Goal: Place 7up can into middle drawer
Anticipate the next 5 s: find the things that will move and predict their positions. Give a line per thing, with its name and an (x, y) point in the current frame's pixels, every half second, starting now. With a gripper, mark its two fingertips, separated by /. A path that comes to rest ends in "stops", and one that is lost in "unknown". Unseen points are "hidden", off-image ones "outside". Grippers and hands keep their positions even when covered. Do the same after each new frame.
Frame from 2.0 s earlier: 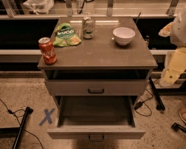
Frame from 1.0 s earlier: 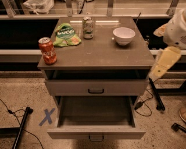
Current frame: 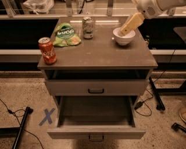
robot gripper with yellow fingers: (120, 35)/(120, 30) (113, 28)/(114, 23) (113, 24)/(113, 19) (100, 21)/(101, 16) (85, 15)/(85, 11) (81, 18)/(82, 13) (80, 22)/(81, 17) (77, 24)/(80, 19) (78, 23)/(81, 18) (80, 23)/(83, 18) (80, 23)/(84, 18)

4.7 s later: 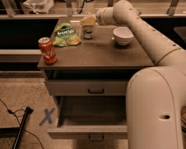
green and white 7up can: (88, 28) (88, 28) (88, 28) (89, 25) (91, 19) (96, 22) (101, 26) (106, 45) (105, 51) (100, 64) (94, 91)
robot gripper with yellow fingers: (80, 23)/(83, 18) (80, 24)/(84, 18) (80, 24)/(84, 19) (82, 20)/(85, 16) (85, 14)/(88, 10) (90, 20)/(93, 12) (95, 26)/(98, 15) (102, 46)/(105, 34) (100, 51)/(103, 39) (95, 65)/(97, 52) (90, 93)/(91, 78)

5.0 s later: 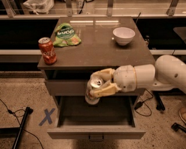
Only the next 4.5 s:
green and white 7up can: (94, 91) (95, 97) (96, 104) (98, 115) (98, 117) (98, 116) (98, 114) (96, 114) stops
robot gripper with yellow fingers: (90, 93)/(91, 78) (91, 100)/(92, 85) (91, 107)/(92, 93) (94, 116)/(95, 104) (94, 119)/(96, 107) (94, 117)/(96, 107) (93, 116)/(96, 106) (92, 116)/(95, 106) stops

